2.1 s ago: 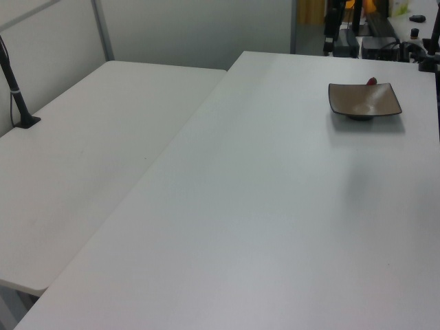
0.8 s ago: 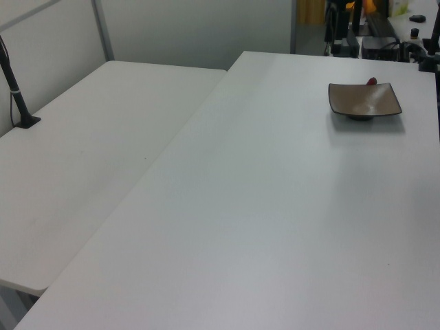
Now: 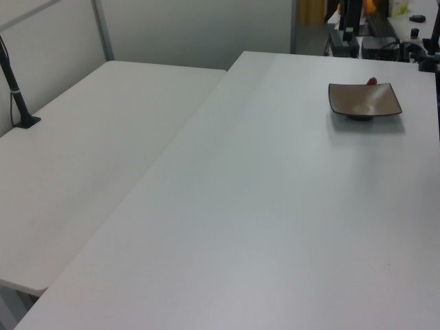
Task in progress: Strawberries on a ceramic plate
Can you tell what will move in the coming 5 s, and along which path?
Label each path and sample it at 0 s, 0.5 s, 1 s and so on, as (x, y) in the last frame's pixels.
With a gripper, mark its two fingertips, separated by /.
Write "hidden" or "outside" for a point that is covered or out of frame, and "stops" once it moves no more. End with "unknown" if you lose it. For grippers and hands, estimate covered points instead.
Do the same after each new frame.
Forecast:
gripper: (342, 31)/(346, 42) (348, 22)/(348, 32) (347, 27)/(346, 38) (353, 36)/(354, 48) (355, 48)/(358, 60) (360, 58)/(365, 69) (364, 69)/(370, 76) (368, 72)/(375, 79) (369, 74)/(376, 81) (373, 77)/(378, 82) (375, 77)/(379, 81)

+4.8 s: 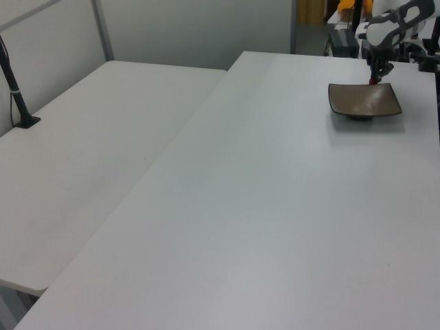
red strawberry: (373, 82) (373, 82) (373, 82) (373, 82) (373, 79) (373, 67) (369, 56) (367, 51) (366, 60) (366, 79) (363, 94)
gripper: (375, 77)/(379, 81) (375, 77)/(379, 81) (375, 77)/(379, 81) (375, 77)/(379, 81) (375, 75)/(379, 79) (375, 64)/(379, 67) (371, 50)/(375, 53) (369, 45)/(374, 47) (366, 55)/(369, 58) (369, 76)/(372, 78) (366, 91)/(368, 94)

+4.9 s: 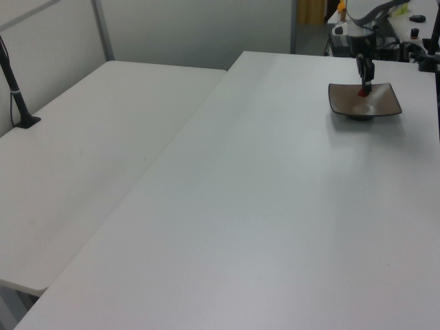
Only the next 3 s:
red strawberry: (364, 92) (360, 103) stops
gripper: (367, 89)/(369, 92) (364, 100)/(365, 102) (364, 97)/(367, 103) (351, 63)/(352, 74) (353, 25)/(351, 35) (344, 24)/(339, 33) (333, 39)/(328, 48)

